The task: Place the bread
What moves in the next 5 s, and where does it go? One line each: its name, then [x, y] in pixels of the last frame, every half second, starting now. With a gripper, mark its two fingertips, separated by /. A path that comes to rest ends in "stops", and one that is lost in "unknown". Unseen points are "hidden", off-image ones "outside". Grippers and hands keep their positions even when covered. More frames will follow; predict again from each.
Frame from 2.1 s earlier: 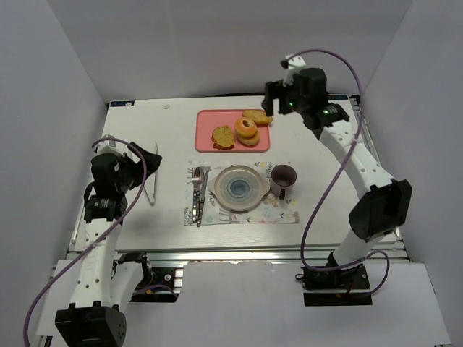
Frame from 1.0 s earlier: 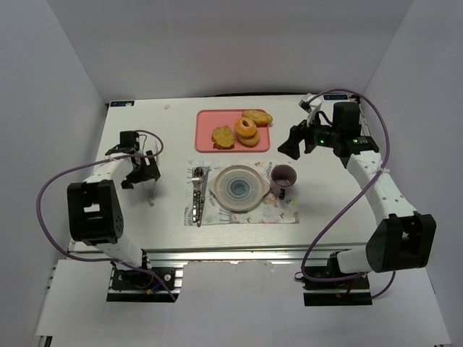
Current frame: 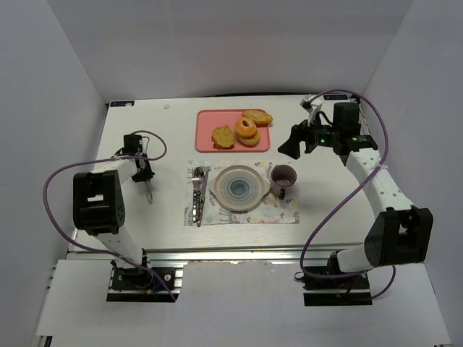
metal tongs: [145, 171] [163, 158] [200, 143] [219, 138] [225, 136] [226, 137] [226, 133] [226, 130] [227, 137] stops
robot's left gripper: [145, 179]/[148, 178] [157, 161]/[165, 158] [194, 147]/[203, 143] [214, 146]/[225, 144] [219, 144]/[229, 141] [224, 144]/[228, 143] [226, 139]/[229, 138] [222, 135]/[230, 133] [223, 146]/[232, 142] stops
robot's right gripper: [278, 149]/[291, 137] [282, 148]/[295, 137] [284, 147]/[297, 136] [287, 149]/[300, 140] [287, 149]/[301, 141] [287, 149]/[300, 141] [287, 149]/[300, 141] [287, 149]/[300, 141] [287, 151]/[299, 143] stops

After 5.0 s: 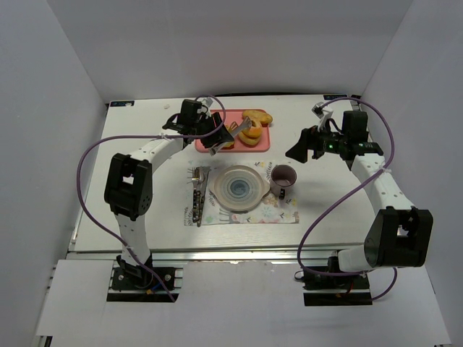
metal tongs: [230, 136] [229, 134] [229, 136] [229, 136] [229, 134] [224, 141] [208, 184] [208, 193] [204, 178] [170, 164] [158, 167]
orange glazed bagel: [251, 128] [250, 128] [250, 128] [251, 128] [252, 125] [249, 126] [239, 167] [234, 184] stops
robot's left gripper: [224, 143]/[234, 140] [224, 141]/[233, 138] [224, 145]/[233, 142] [226, 144]/[231, 142] [227, 140]/[232, 138] [220, 147]/[225, 145] [205, 193]/[209, 192] [200, 202]/[211, 198] [197, 186]/[207, 183] [158, 174]/[169, 171] [150, 182]/[164, 179]

